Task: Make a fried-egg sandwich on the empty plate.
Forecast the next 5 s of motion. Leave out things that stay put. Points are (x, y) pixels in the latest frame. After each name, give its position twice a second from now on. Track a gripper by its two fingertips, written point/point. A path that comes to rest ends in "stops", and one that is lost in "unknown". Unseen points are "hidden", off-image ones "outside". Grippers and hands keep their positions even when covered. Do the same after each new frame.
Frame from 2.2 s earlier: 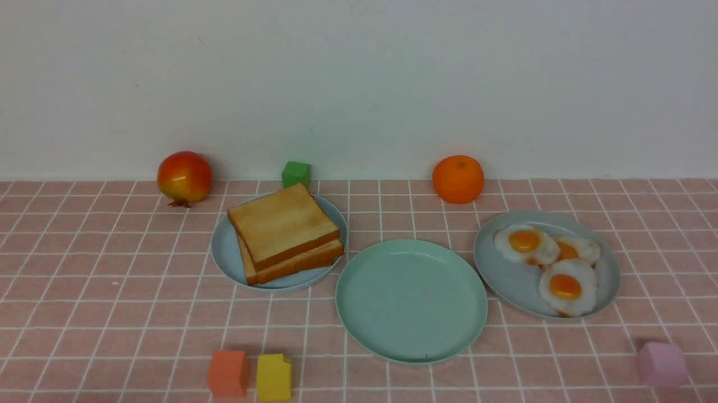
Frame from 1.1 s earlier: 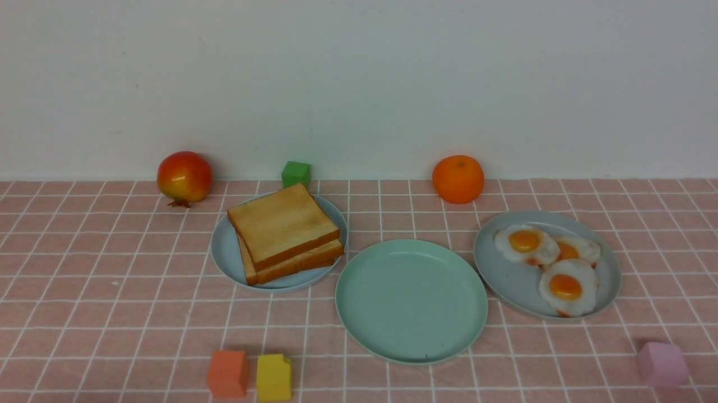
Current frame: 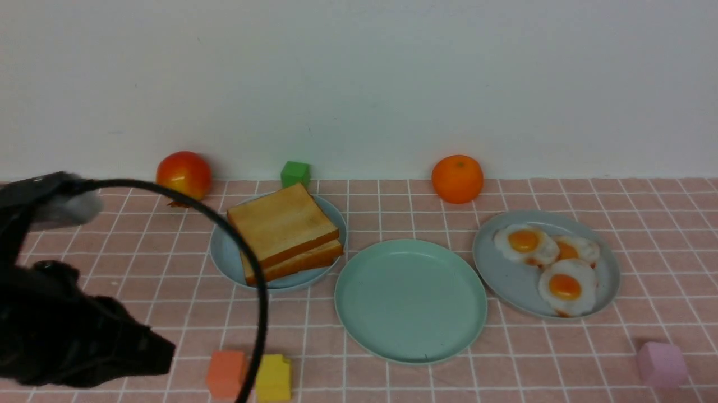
smooth toast slice: (283, 226) (283, 226) (283, 226) (283, 226) (283, 226) (280, 226) (324, 207) (363, 238) (397, 283) (411, 301) (411, 301)
robot's left gripper: (157, 357)/(158, 357) (289, 288)/(290, 289) (291, 236)/(293, 237) (285, 223)/(308, 243) (287, 237)/(304, 255) (295, 243)/(298, 246) (325, 195)/(328, 198) (429, 292)/(431, 295) (424, 311)/(425, 315) (415, 281)/(437, 314) (351, 154)/(353, 155)

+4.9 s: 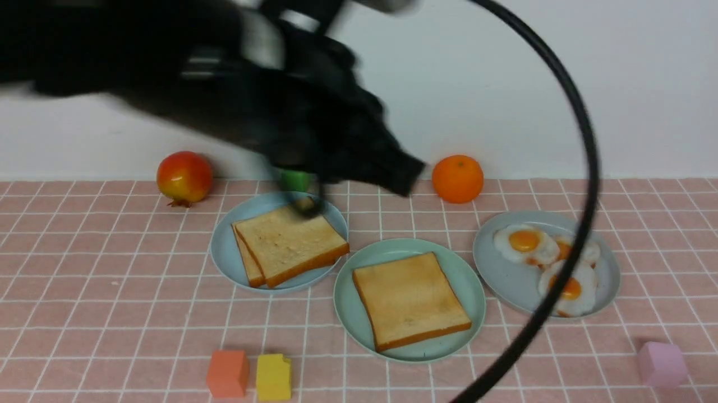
fried egg: (526, 244) (526, 244) (526, 244) (526, 244) (526, 244) (526, 244) (526, 244) (527, 243) (530, 241) (532, 240) (551, 212)
robot's left gripper: (385, 153)/(386, 154) (192, 348)/(193, 349) (181, 361)/(182, 362) (188, 387)/(189, 388) stops
robot's right gripper: outside outside outside (610, 230)/(611, 229) (535, 259)/(543, 245) (526, 269)/(536, 243) (529, 274)/(538, 248) (532, 266)/(538, 251) (532, 260)/(534, 256) (525, 254)/(526, 250) (546, 210)/(549, 207)

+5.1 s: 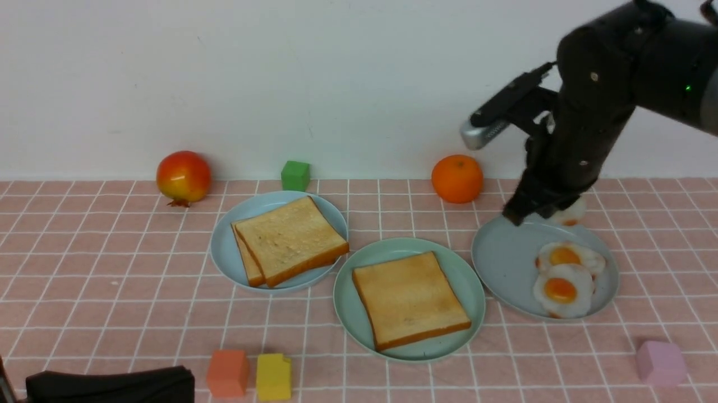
fried egg: (555, 206) (437, 282) (411, 297) stops
speckled toast slice: (291, 240) (291, 240) (291, 240) (291, 240) (291, 240) (291, 240) (291, 240) (291, 240) (293, 238) (291, 212) (331, 214)
robot's left gripper: (185, 384)/(186, 385) (185, 384)/(186, 386) (185, 384)/(187, 386) (185, 384)/(188, 388) (230, 393)/(231, 394) (287, 294)/(288, 295) (299, 257)/(310, 269) (308, 242)/(324, 262) (307, 246)/(321, 266) (315, 247)/(316, 249) (336, 206)/(338, 209)
robot's right gripper: (536, 210)/(539, 207) (400, 296)/(402, 292) (392, 321)/(395, 318) (398, 306)/(409, 291) (454, 252)/(466, 241) (702, 356)/(703, 354) outside outside outside outside outside

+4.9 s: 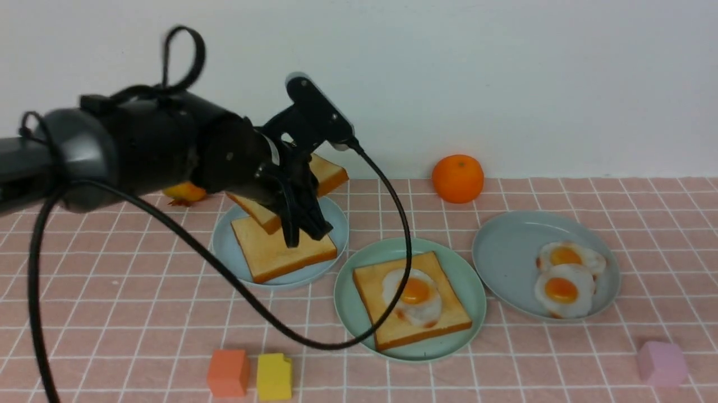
speckled toast slice: (288, 188) (402, 267) (415, 294) stops
robot's left gripper: (311, 193)/(313, 195) (431, 290)/(432, 294) (433, 320)/(434, 323) (432, 322)/(433, 325) (432, 309)/(440, 332) (438, 283)/(450, 305) (352, 270)/(353, 272) (230, 349)/(231, 350) (235, 368)/(236, 369) stops

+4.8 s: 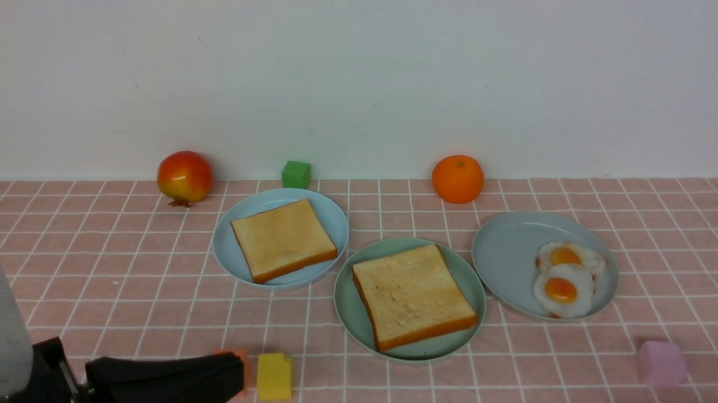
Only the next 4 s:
robot's left gripper: (235, 371)/(236, 372) (236, 374)/(237, 375) (236, 374)/(237, 376) (235, 373)/(238, 377) (179, 318)/(181, 319) outside outside stops

